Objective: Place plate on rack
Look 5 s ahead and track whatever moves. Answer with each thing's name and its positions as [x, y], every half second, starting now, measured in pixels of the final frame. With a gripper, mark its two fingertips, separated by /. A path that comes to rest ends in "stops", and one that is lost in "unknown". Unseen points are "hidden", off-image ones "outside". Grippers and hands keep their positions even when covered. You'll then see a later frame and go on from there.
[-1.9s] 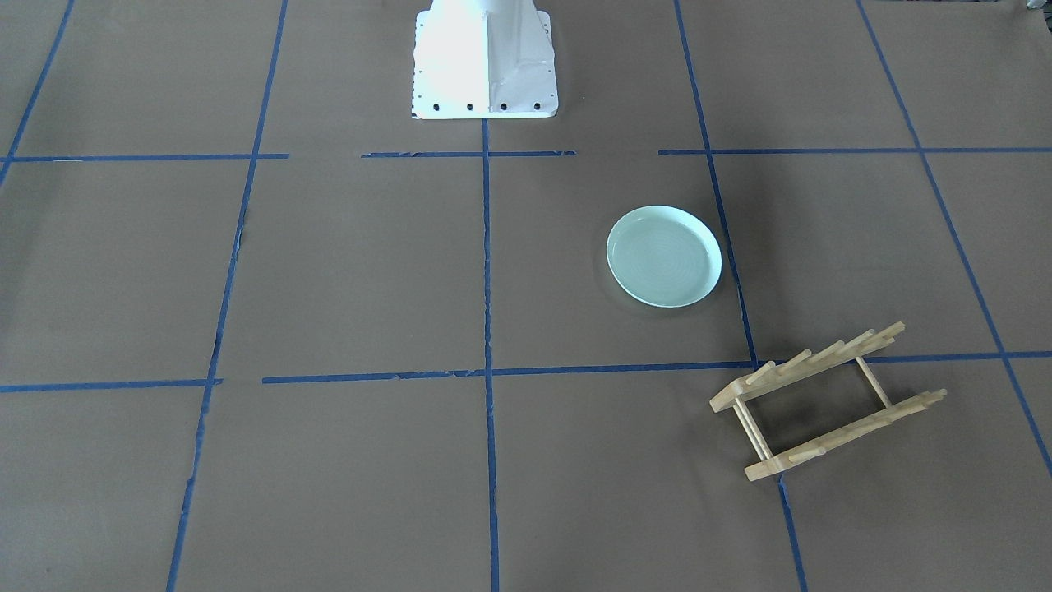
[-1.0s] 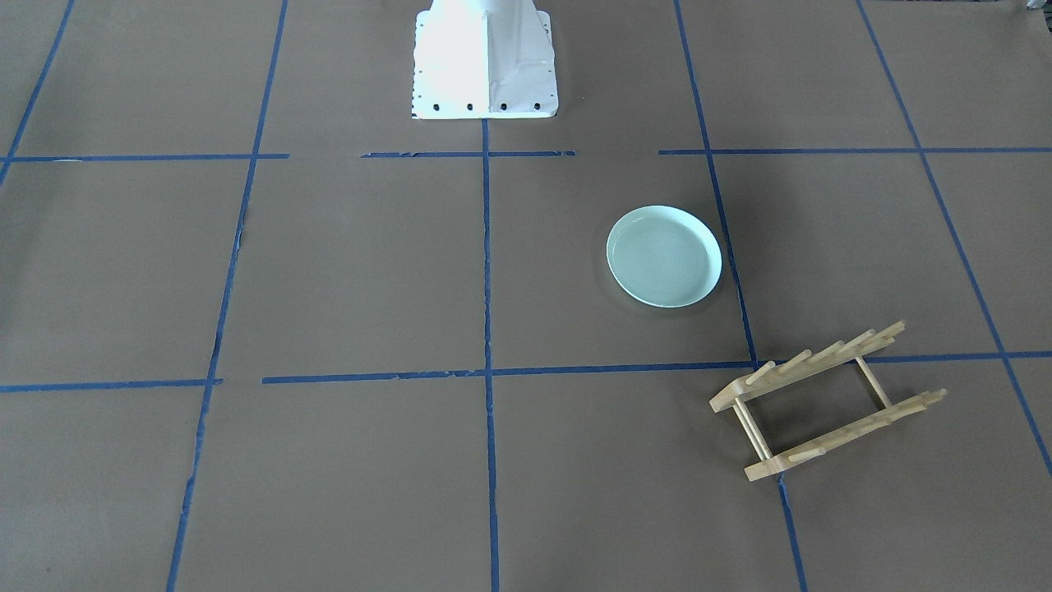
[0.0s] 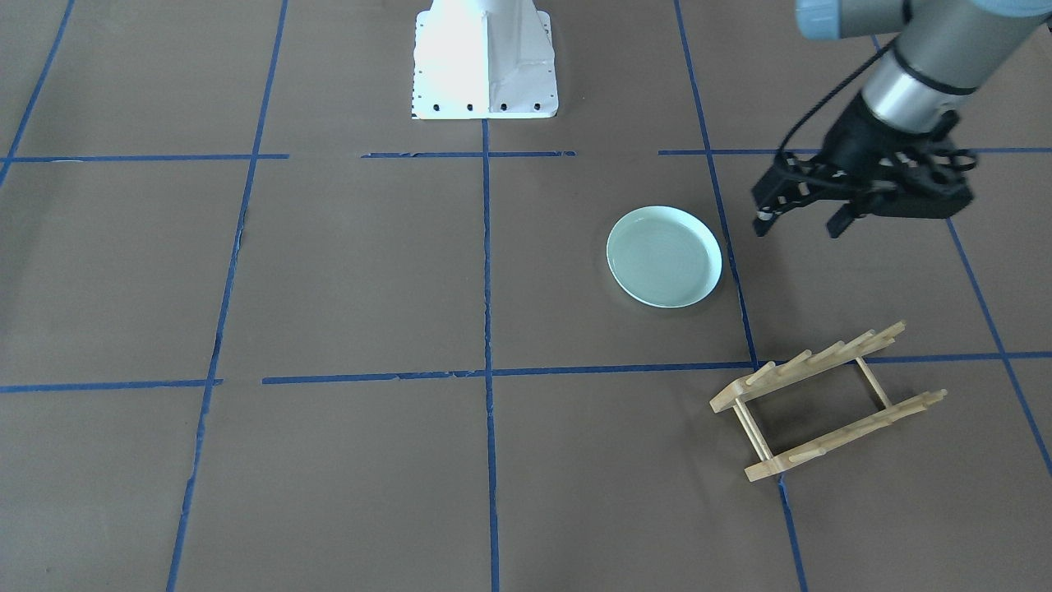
pale green plate: [664, 257] [664, 257] [664, 257] [664, 257] [664, 257] [664, 257] [664, 257] [664, 256] [665, 254] [672, 242] [684, 219]
robot's left gripper: [830, 234]/[762, 232] [692, 229]/[629, 234] [637, 237]/[581, 244] [629, 243]/[579, 247] [631, 250]/[589, 253] [626, 253]/[596, 255] [622, 258]/[596, 260] [612, 260]/[603, 260] [610, 260]/[608, 260] [619, 242]/[617, 242] [623, 215]/[621, 216]

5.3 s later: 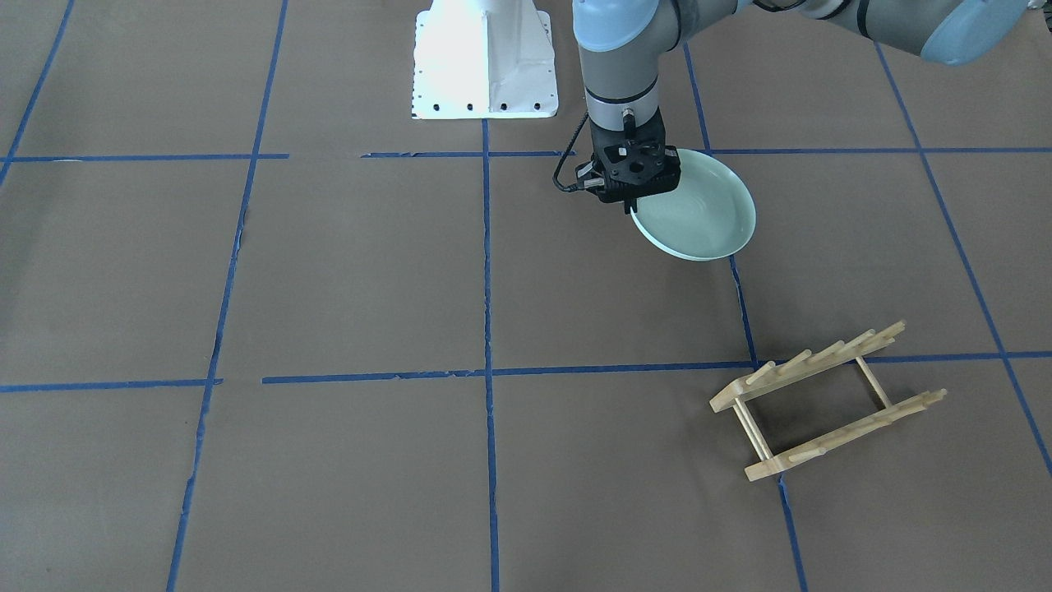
pale green plate: [692, 204] [791, 200] [890, 195] [968, 191] [985, 186] [1001, 180] [1012, 193] [1018, 223] [1024, 254] [1008, 268] [969, 267]
robot's left gripper: [642, 213]/[640, 213] [729, 204]/[726, 204] [869, 177]/[867, 177] [921, 160]/[919, 159] [977, 148]/[976, 147] [1006, 141]/[1006, 140] [1043, 164]/[1042, 163] outside outside [999, 219]/[999, 218] [979, 206]/[979, 205]

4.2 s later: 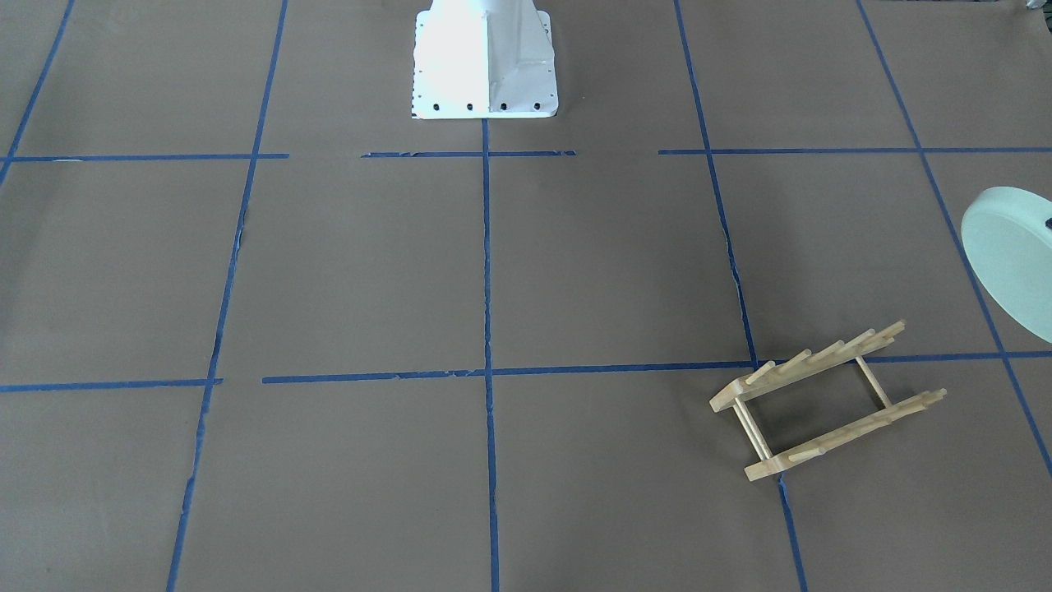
pale green plate: [1027, 268] [989, 268] [951, 267] [913, 266] [911, 290] [910, 314] [900, 335] [886, 348] [871, 361] [859, 366] [849, 369]
robot's left gripper: [1025, 229]/[1025, 228] [987, 210]/[987, 209] [955, 209]/[956, 207] [935, 227]/[936, 226] [936, 250]/[937, 249] [946, 273]/[947, 272] [937, 309]/[938, 308] [913, 327]/[914, 327] [892, 342]/[892, 341] [875, 345]/[876, 344] [869, 349]/[869, 348]

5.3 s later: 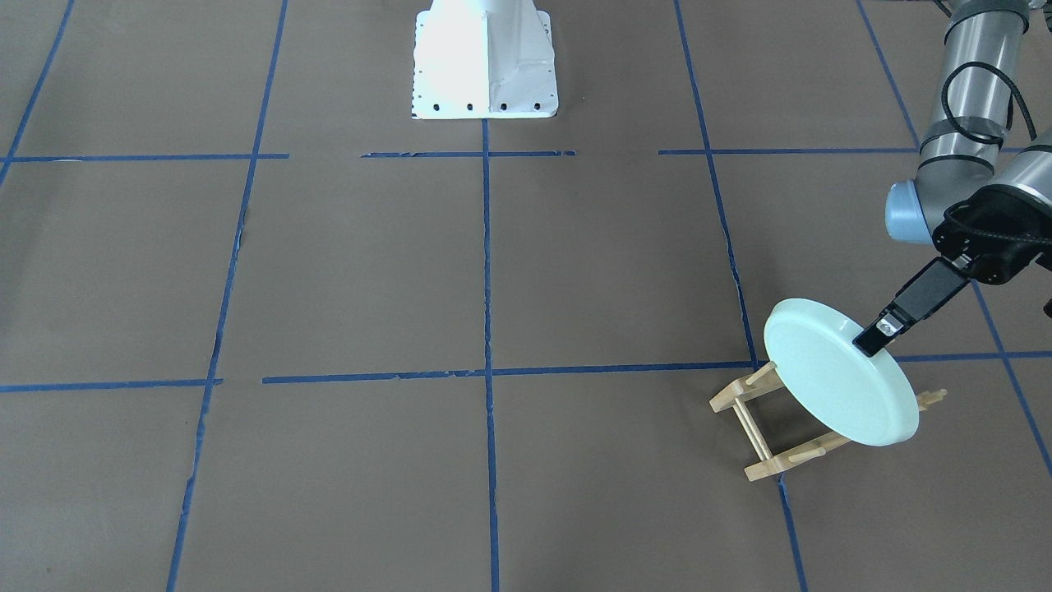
pale green plate: [842, 372] [836, 378] [830, 385] [824, 391] [824, 393] [819, 398] [814, 404] stops
robot's left gripper: [859, 353]/[859, 353] [847, 363]/[847, 363] [841, 375]/[841, 374] [841, 378]/[841, 378] [841, 380]/[844, 378] [846, 372]/[858, 365] [848, 363]/[861, 351] [894, 344]/[890, 321] [1003, 340]/[969, 316] outside/[1010, 307] outside/[1021, 306]

